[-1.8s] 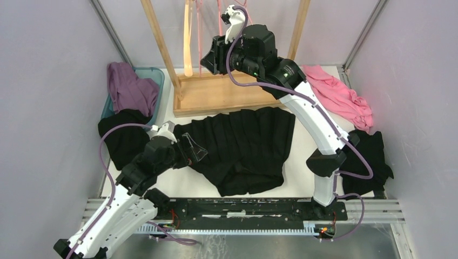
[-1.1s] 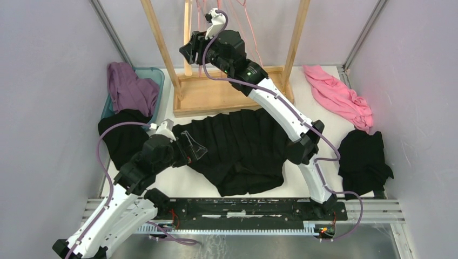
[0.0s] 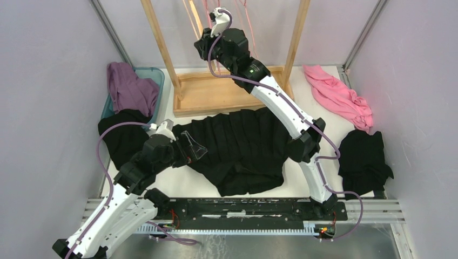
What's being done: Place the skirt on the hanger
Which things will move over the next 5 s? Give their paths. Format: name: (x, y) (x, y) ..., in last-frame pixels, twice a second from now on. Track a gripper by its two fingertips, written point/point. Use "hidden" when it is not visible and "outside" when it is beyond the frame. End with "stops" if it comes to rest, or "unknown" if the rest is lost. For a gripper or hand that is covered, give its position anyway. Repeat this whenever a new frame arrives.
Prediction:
wooden hanger: (203, 32) (214, 54) (228, 79) (241, 105) (255, 130) (268, 155) (282, 180) (287, 191) (285, 191) (283, 190) (281, 189)
left gripper: (187, 131)/(208, 150) (194, 136)/(211, 153) (202, 142)/(215, 156) (210, 148)/(219, 160) (217, 154)/(222, 163) (225, 160)/(226, 166) (233, 166)/(230, 170) stops
right gripper: (195, 45)/(200, 39) (210, 68)/(215, 62) (228, 95)/(234, 88) (246, 122)/(252, 114) (264, 149)/(270, 141) (283, 176)/(288, 167) (301, 203)/(307, 193) (308, 215)/(313, 205) (305, 215)/(310, 205) (302, 215)/(308, 205) (299, 215)/(305, 205)

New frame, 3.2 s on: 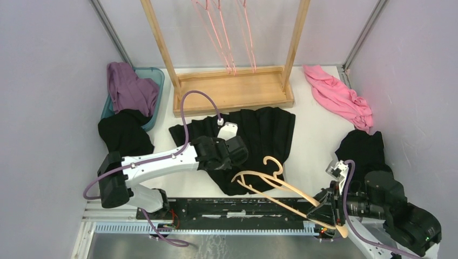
black pleated skirt: (238, 149) (239, 149) (240, 149) (241, 150) (243, 150) (244, 150) (245, 150) (246, 150) stops
wooden hanger: (288, 192) (286, 191) (284, 190) (282, 190) (280, 189) (278, 189) (277, 188) (275, 187) (273, 187) (271, 186) (269, 185)
right gripper: (309, 215)/(315, 205) (306, 215)/(312, 205) (304, 215)/(309, 205) (301, 215)/(306, 205) (298, 215)/(303, 205) (295, 215)/(301, 205) (293, 215)/(298, 205) (290, 215)/(295, 205) (287, 215)/(292, 205) (284, 214)/(289, 205) (281, 214)/(286, 205)

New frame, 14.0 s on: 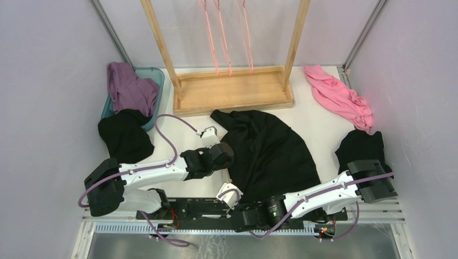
left gripper: (232, 159)/(230, 164) (231, 157)/(229, 162) (230, 155)/(228, 161) (229, 154)/(227, 159) (228, 152)/(225, 158) (227, 150)/(224, 156) (226, 148)/(223, 155) (225, 147)/(222, 153) (224, 145)/(221, 152) (223, 143)/(220, 150) (222, 142)/(219, 149)
right gripper: (232, 212)/(235, 207) (232, 208)/(234, 203) (231, 204)/(234, 199) (231, 200)/(234, 195) (231, 196)/(234, 191) (231, 192)/(233, 187) (230, 188)/(233, 183) (230, 184)/(233, 179) (230, 180)/(233, 175) (229, 176)/(232, 171) (229, 172)/(232, 168)

